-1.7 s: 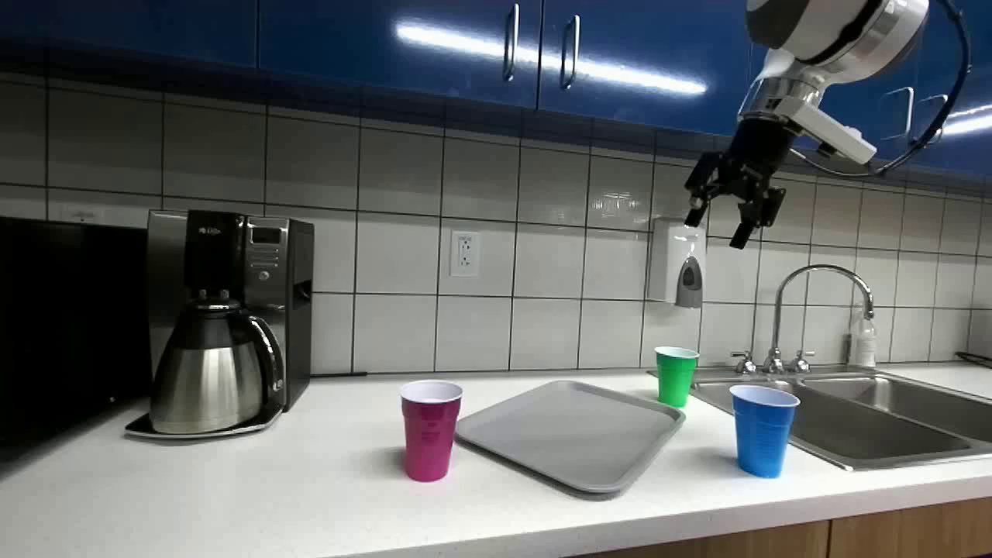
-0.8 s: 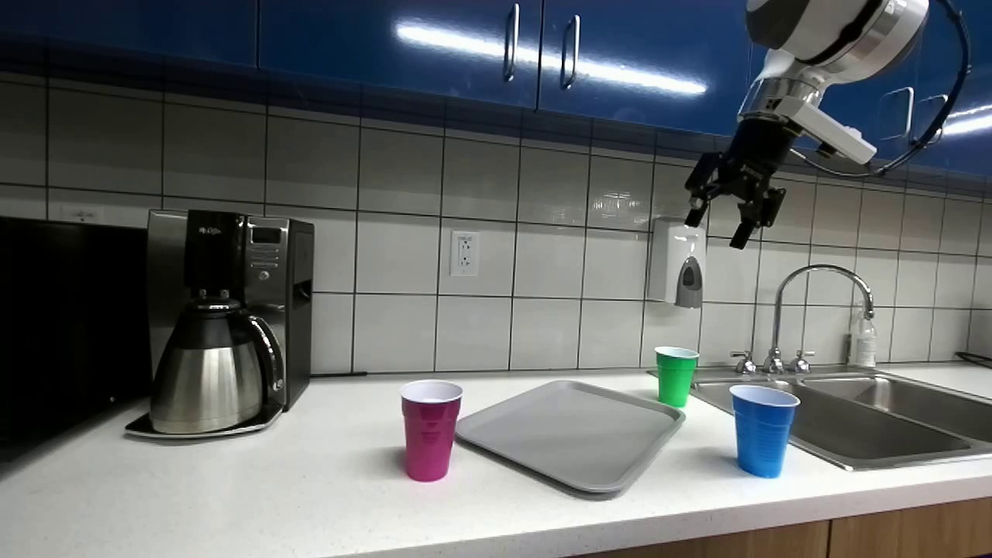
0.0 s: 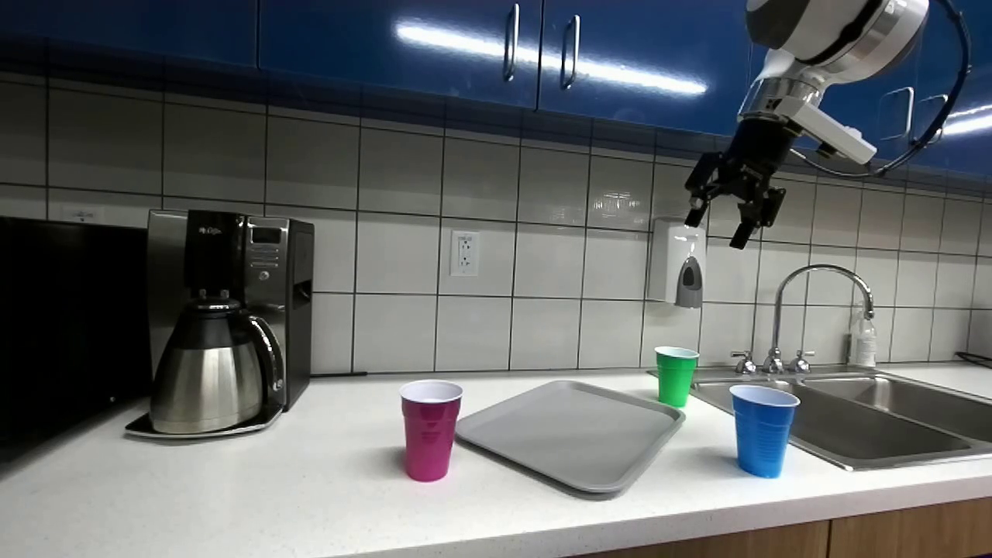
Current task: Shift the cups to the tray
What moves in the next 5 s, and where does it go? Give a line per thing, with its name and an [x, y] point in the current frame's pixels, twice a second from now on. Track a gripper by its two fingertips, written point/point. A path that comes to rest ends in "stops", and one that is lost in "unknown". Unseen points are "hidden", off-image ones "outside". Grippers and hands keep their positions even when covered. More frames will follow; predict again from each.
gripper: [734, 247]/[694, 228] [723, 251]/[684, 233] [686, 256]/[646, 240] [637, 262]/[595, 250] [594, 283]/[549, 274] [574, 306]/[528, 300] [559, 314]/[512, 312] [542, 316]/[496, 316] [522, 323]/[475, 324] [503, 337]/[455, 340] [487, 357]/[438, 363]

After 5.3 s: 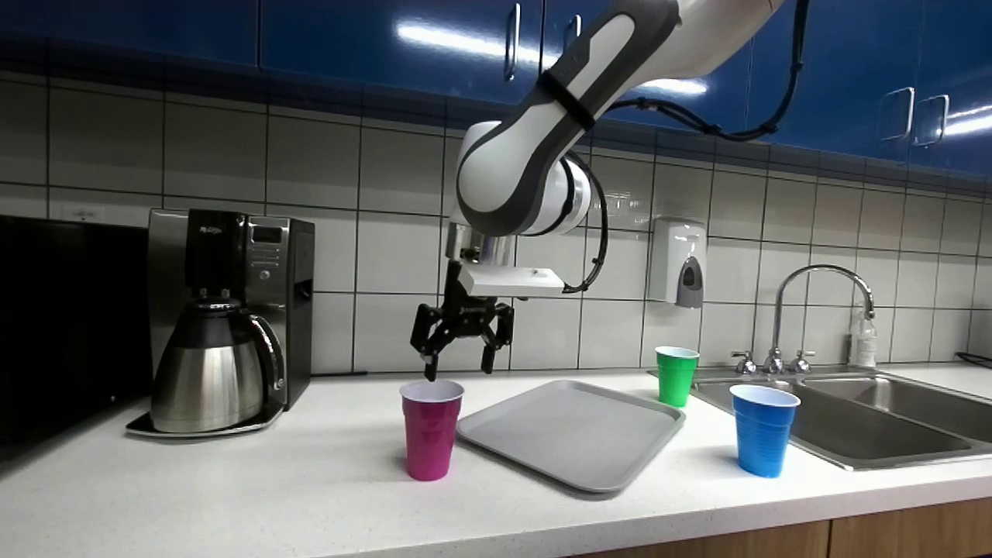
magenta plastic cup: [429, 428] [429, 428] [429, 428] [432, 427] [432, 425] [424, 418] [439, 380] [470, 352] [497, 365] [512, 385] [523, 395]
gripper: [483, 371]/[433, 379] [485, 381]/[436, 391] [484, 390]/[437, 401] [470, 401]/[452, 405] [458, 399]/[456, 400] [453, 393]/[450, 393] [456, 349]/[453, 349] [497, 334]/[495, 334] [523, 349]/[520, 349] [537, 368]/[535, 368] [549, 377]/[546, 377]

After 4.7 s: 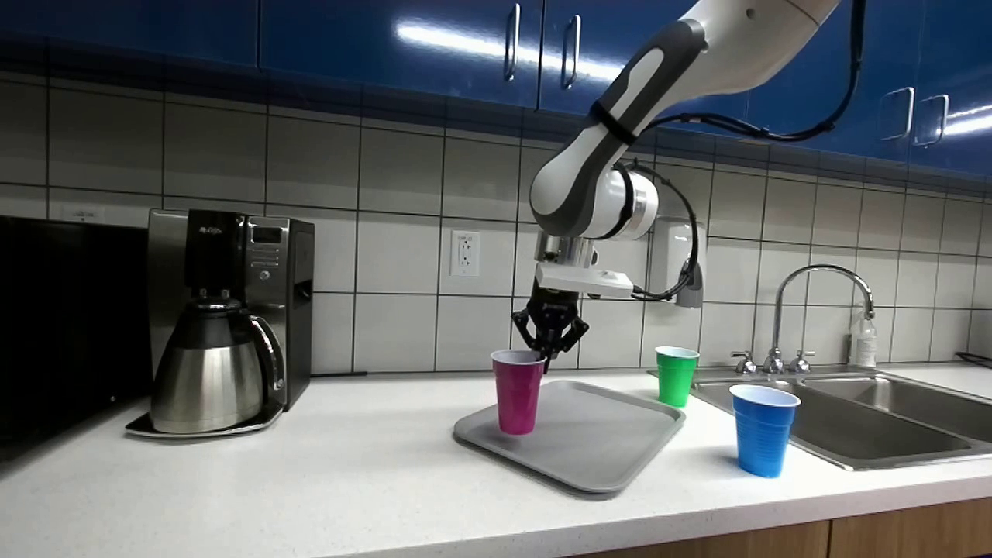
magenta plastic cup: [518, 389] [525, 398] [529, 407] stops
gripper: [542, 372]/[540, 372] [550, 379]/[548, 379] [554, 386]/[552, 386] [560, 384]/[532, 382] [567, 354]/[518, 346] [578, 327]/[530, 318] [615, 311]/[568, 303] [661, 302]/[615, 295] [699, 301]/[652, 296] [727, 309]/[678, 306] [751, 324]/[700, 321]

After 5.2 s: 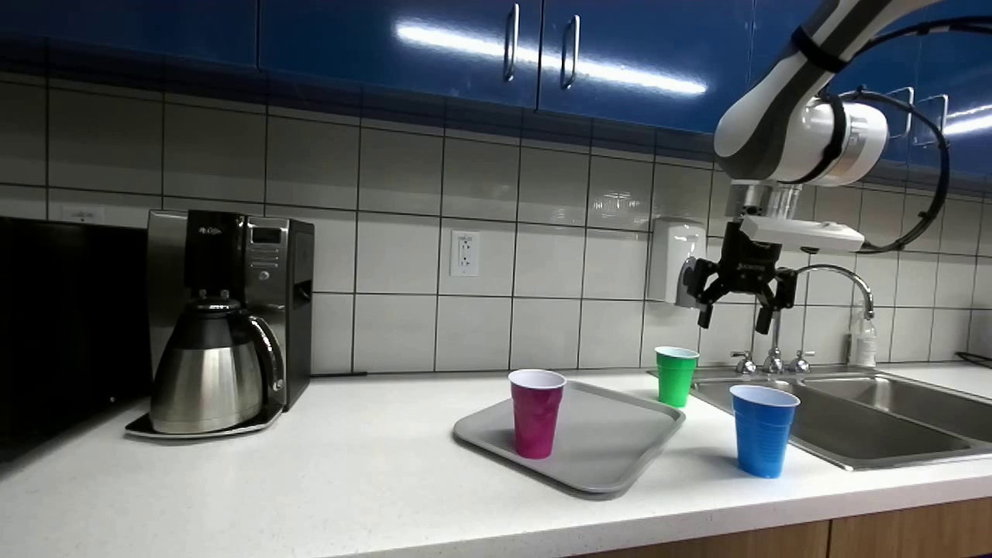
blue plastic cup: [763, 429] [763, 429] [763, 429] [763, 429] [763, 429] [763, 429] [761, 429] [755, 428] [752, 425] [739, 410] [715, 401]
gripper: [758, 331]/[707, 328] [764, 338]/[711, 334] [764, 341]/[711, 337] [765, 362]/[712, 359] [762, 383]/[710, 381] [758, 398]/[706, 397] [743, 408]/[711, 407] [728, 410]/[724, 410] [728, 406]/[725, 406] [718, 393]/[715, 393] [693, 386]/[691, 386]

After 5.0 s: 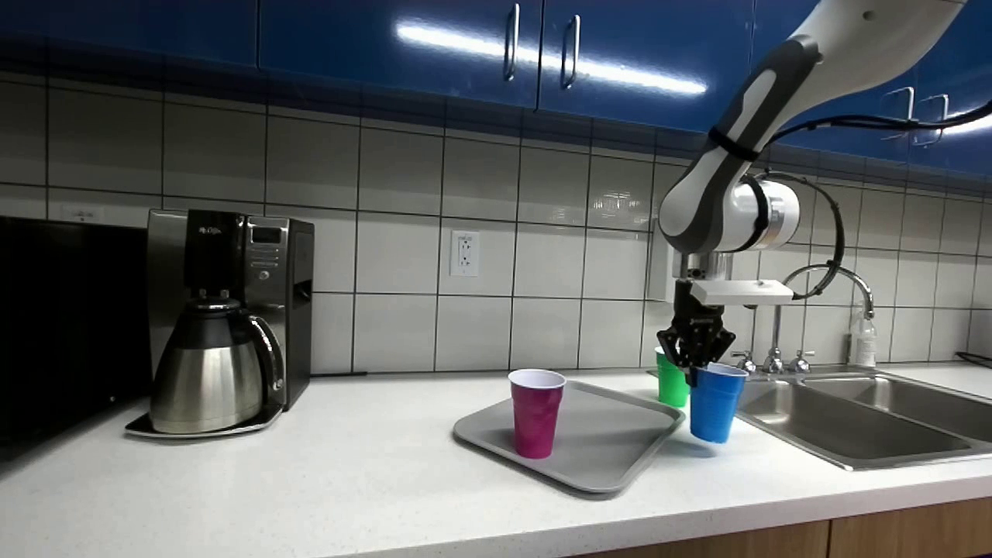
blue plastic cup: [715, 401] [690, 393] [674, 390] [659, 392] [645, 396] stops
gripper: [693, 386]/[691, 386] [669, 377]/[667, 377] [655, 375]/[652, 375] [641, 380]/[639, 380] [627, 382]/[625, 382] [625, 384]/[615, 385] [639, 374]/[607, 380] [644, 355]/[605, 361] [651, 341]/[612, 347] stops

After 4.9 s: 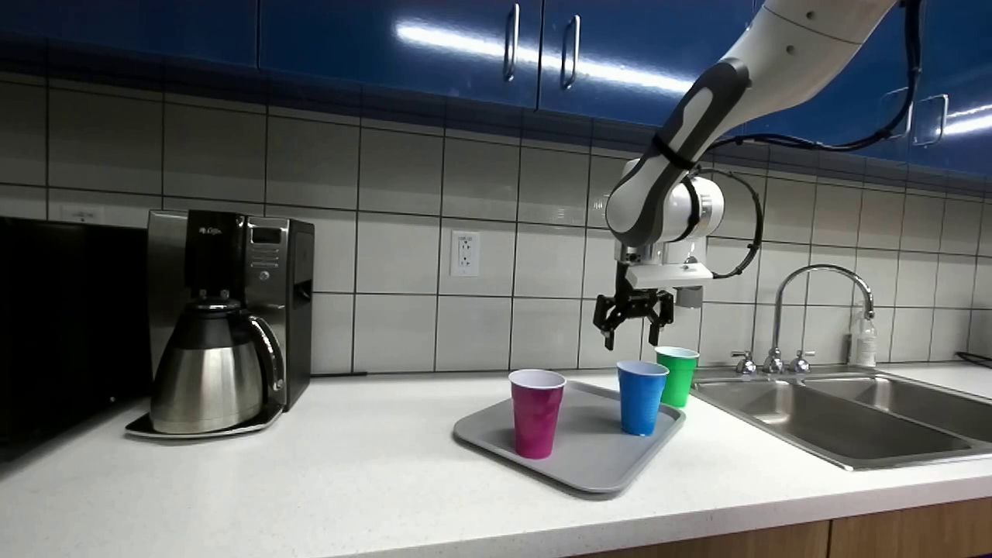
gripper: [651, 343]/[611, 349] [651, 344]/[612, 350] [652, 335]/[613, 337] [652, 335]/[614, 337] [650, 334]/[613, 336] [654, 338]/[616, 338] [656, 339]/[618, 338] [665, 338]/[627, 338] [669, 343]/[631, 342] [672, 358]/[633, 358] [663, 366]/[642, 366]

